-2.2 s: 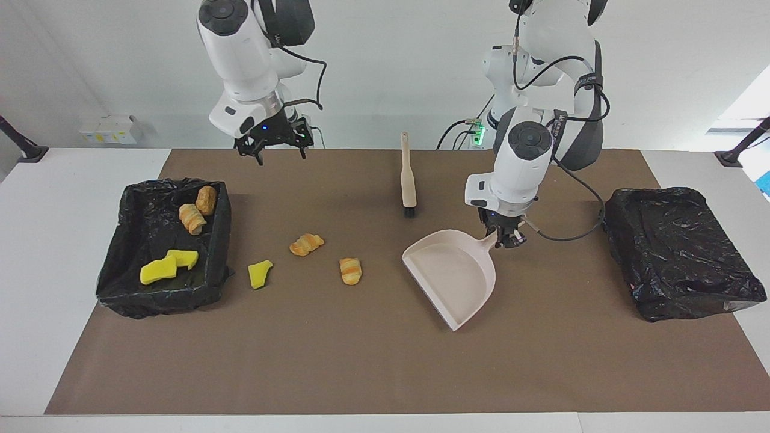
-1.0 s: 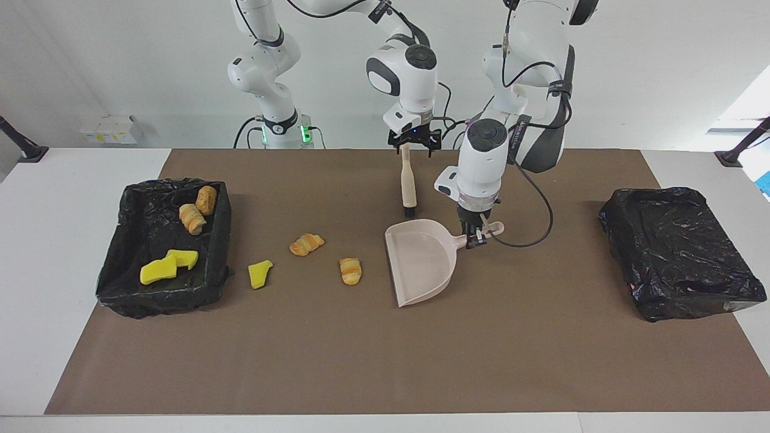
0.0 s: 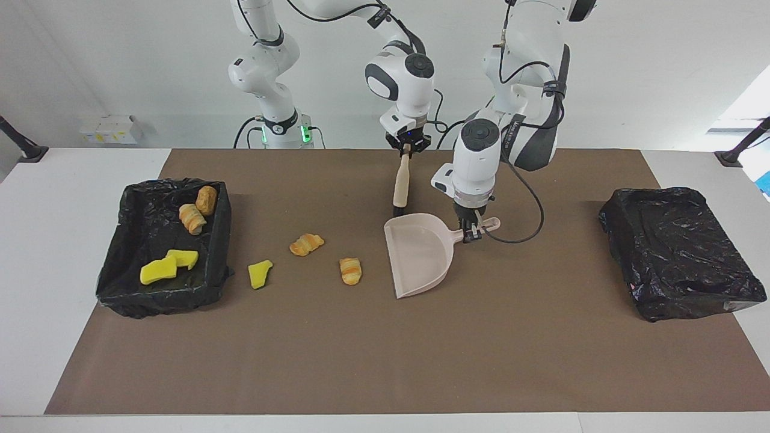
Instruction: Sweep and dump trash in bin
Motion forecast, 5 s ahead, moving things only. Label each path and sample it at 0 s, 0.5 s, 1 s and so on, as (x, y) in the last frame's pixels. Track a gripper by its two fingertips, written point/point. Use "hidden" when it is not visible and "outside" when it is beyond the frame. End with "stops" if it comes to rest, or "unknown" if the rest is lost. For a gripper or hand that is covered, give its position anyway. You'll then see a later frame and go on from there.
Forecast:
beige hand brush: (402, 180) (364, 184) (311, 205) (268, 227) (266, 244) (303, 243) (339, 236) (383, 226) (383, 217) (357, 204) (387, 203)
yellow sponge piece: (259, 273) (259, 273) (259, 273) (259, 273) (273, 269) (309, 258) (347, 256) (396, 247) (408, 250) stops
small croissant: (307, 244) (307, 244) (307, 244) (307, 244) (307, 244) (324, 240) (358, 231) (387, 218) (389, 215) (389, 215) (403, 216)
striped bread roll: (350, 271) (350, 271) (350, 271) (350, 271) (350, 271) (351, 271) (359, 273) (381, 279) stops
robot's right gripper: (402, 156)/(409, 157) (372, 155)/(380, 157) (316, 174)/(325, 177) (269, 192)/(277, 195) (253, 218)/(262, 219) (295, 212)/(304, 211) (334, 208)/(343, 207) (375, 197)/(383, 195) (373, 184)/(382, 183) (355, 173)/(363, 172) (383, 173)/(391, 172)

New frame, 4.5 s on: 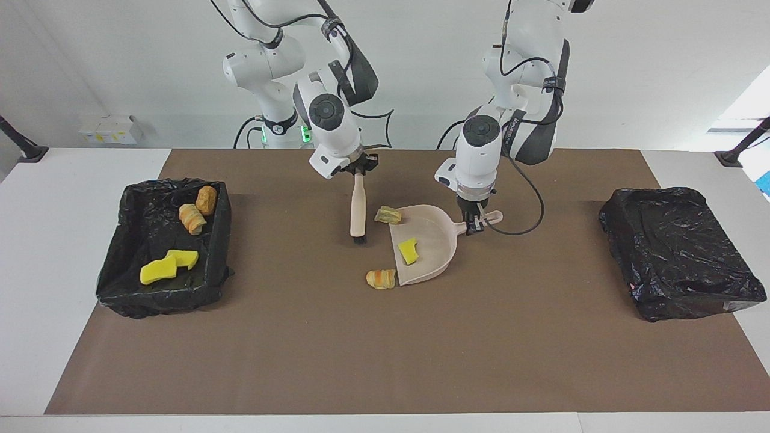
pink dustpan: (428, 241) (428, 241) (428, 241) (428, 246) (428, 247) (435, 247) (455, 244) (539, 233) (646, 222) (702, 220) (728, 221)
beige hand brush: (357, 204) (387, 203) (380, 216) (338, 255) (391, 251) (373, 240) (360, 225) (389, 201) (416, 194) (419, 189) (417, 186)
yellow sponge piece: (408, 250) (408, 250) (408, 250) (411, 256) (435, 243) (441, 241) (460, 238) (542, 226) (646, 215) (704, 214) (724, 217)
small croissant: (389, 215) (403, 216) (423, 219) (420, 224) (420, 224) (426, 224) (446, 221) (524, 207) (623, 197) (677, 196) (679, 204)
striped bread roll: (381, 279) (381, 279) (381, 279) (381, 279) (424, 268) (436, 266) (457, 264) (541, 252) (655, 241) (701, 239) (690, 249)
robot's left gripper: (467, 225)/(470, 234) (467, 225)/(470, 234) (467, 225)/(470, 234) (466, 225)/(471, 233) (466, 225)/(471, 233) (466, 225)/(471, 233) (490, 222)/(496, 230) (581, 209)/(588, 218) (692, 195)/(703, 203) outside outside
robot's right gripper: (355, 173)/(363, 172) (383, 173)/(391, 172) (372, 187)/(380, 186) (323, 225)/(332, 223) (370, 222)/(378, 218) (374, 214)/(382, 210) (347, 189)/(356, 187) (380, 171)/(389, 170) (408, 167)/(416, 167) (411, 163)/(419, 163) (402, 158)/(429, 157)

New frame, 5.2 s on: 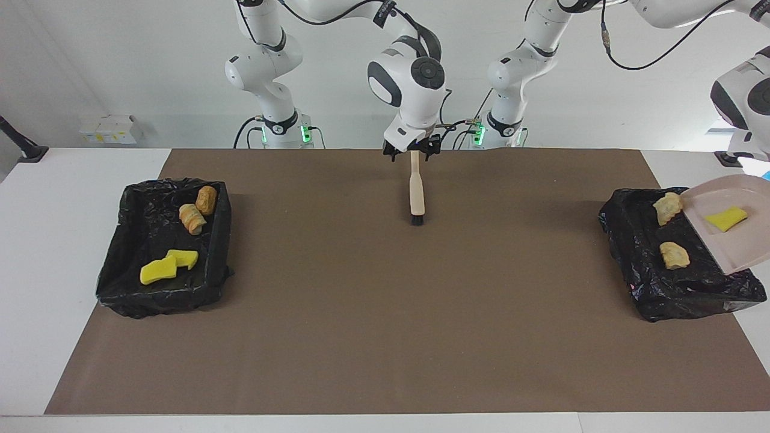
pink dustpan: (734, 220) (741, 198) (735, 188) (663, 209) (568, 237) (483, 261) (450, 276) (432, 287) (425, 293) stops
yellow sponge piece: (725, 219) (719, 205) (696, 227) (691, 232) stops
robot's left gripper: outside outside outside (699, 163)/(712, 171) (580, 184)/(592, 189) (475, 212)/(487, 214) (428, 239)/(439, 239) (419, 244)/(431, 244) (418, 251)/(429, 251) (421, 250)/(450, 250) (490, 211)/(527, 209)
robot's right gripper: (394, 160)/(424, 159) (342, 174)/(377, 170) (250, 188)/(290, 179) (203, 197)/(246, 190) (179, 189)/(222, 190) (179, 182)/(220, 184) stops

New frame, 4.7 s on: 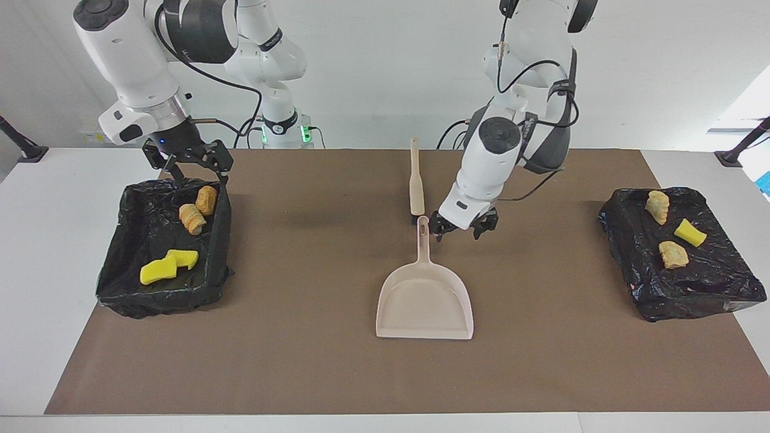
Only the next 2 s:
robot's left gripper: (442, 239)/(477, 236) (529, 179)/(568, 178) (576, 137)/(620, 136) (584, 134)/(629, 136) (581, 128)/(626, 130)

